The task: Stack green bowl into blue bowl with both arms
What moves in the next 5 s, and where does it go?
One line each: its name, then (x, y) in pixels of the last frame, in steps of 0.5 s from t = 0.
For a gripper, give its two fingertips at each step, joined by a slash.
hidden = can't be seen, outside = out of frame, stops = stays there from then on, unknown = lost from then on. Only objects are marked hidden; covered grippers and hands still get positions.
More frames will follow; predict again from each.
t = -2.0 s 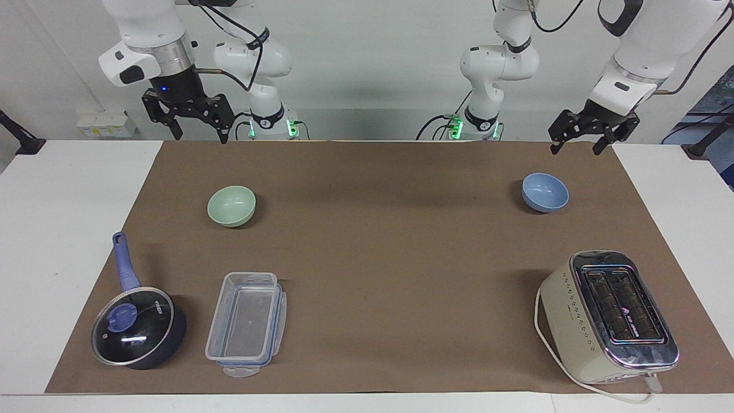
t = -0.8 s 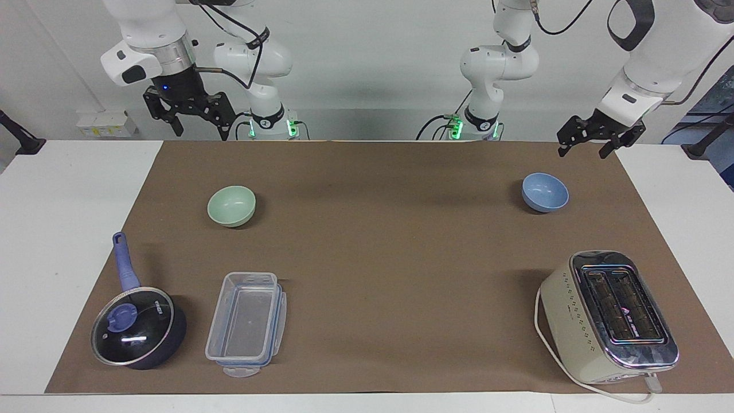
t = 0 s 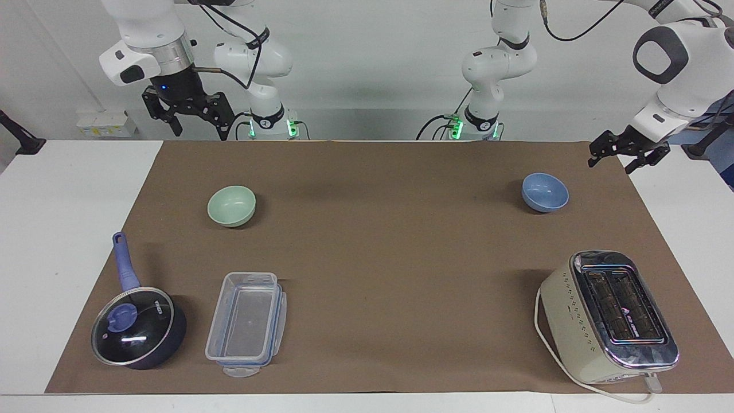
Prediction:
blue bowl: (545, 193) (545, 193) (545, 193) (547, 190) (554, 181) (564, 170) (548, 173) (495, 181) (440, 189) (399, 189) (392, 190)
robot's left gripper: (595, 164)/(629, 170) (582, 173)/(613, 180) (559, 183)/(585, 190) (555, 191)/(561, 192) (572, 188)/(573, 188) (586, 174)/(587, 174) (569, 176)/(571, 176) (519, 182)/(520, 182) (456, 194)/(458, 194) (416, 193)/(417, 193) (400, 197)/(417, 199)
robot's right gripper: (181, 132)/(223, 137) (181, 132)/(223, 137) (181, 132)/(223, 137) (181, 132)/(223, 137) (179, 132)/(221, 137) (179, 132)/(221, 137) (179, 132)/(221, 137) (179, 132)/(221, 137) (174, 132)/(215, 137) (173, 132)/(214, 137) (163, 144)/(205, 148)

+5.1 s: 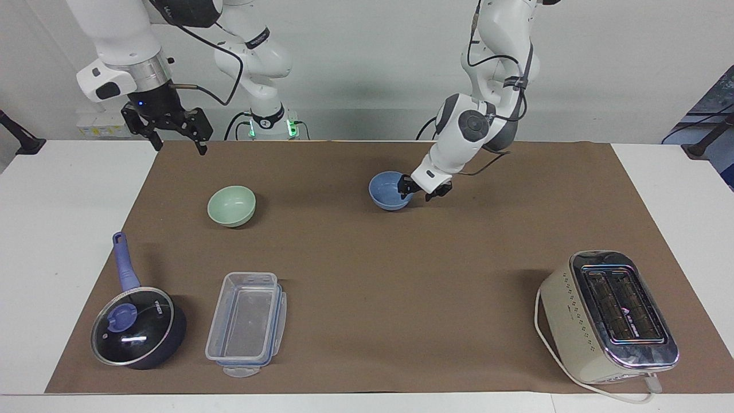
green bowl: (232, 206) (232, 206) (232, 206) (232, 206) (243, 201) (283, 184) (347, 178) (381, 173) (391, 177) (392, 179) (392, 183)
robot's left gripper: (404, 200)/(426, 202) (458, 210)/(489, 211) (523, 196)/(559, 198) (543, 165)/(581, 167) (549, 150)/(588, 152) (552, 155)/(592, 157) stops
robot's right gripper: (161, 148)/(202, 152) (164, 177)/(200, 181) (183, 199)/(213, 201) (195, 204)/(218, 205) (218, 202)/(219, 202) (260, 185)/(261, 184) (328, 176)/(329, 176) (362, 172)/(363, 172) (371, 177)/(372, 177) stops

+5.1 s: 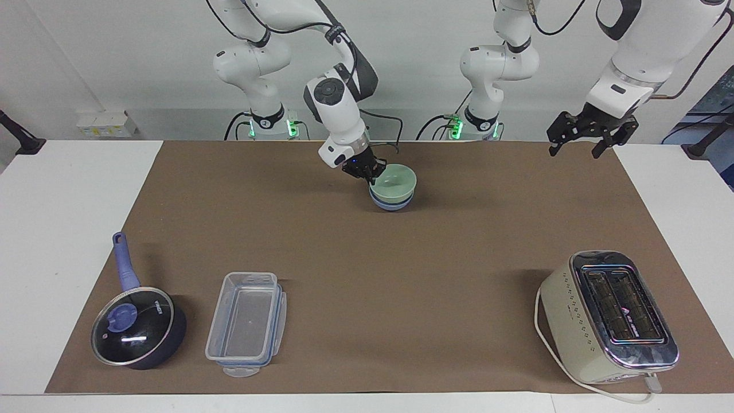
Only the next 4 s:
robot's right gripper: (372, 183)/(374, 183) (368, 183)/(377, 183) (363, 181)/(383, 182) (317, 174)/(348, 174) (214, 163)/(251, 163) (178, 148)/(221, 151) (171, 149)/(213, 153) (176, 145)/(217, 148) (176, 145)/(217, 149)

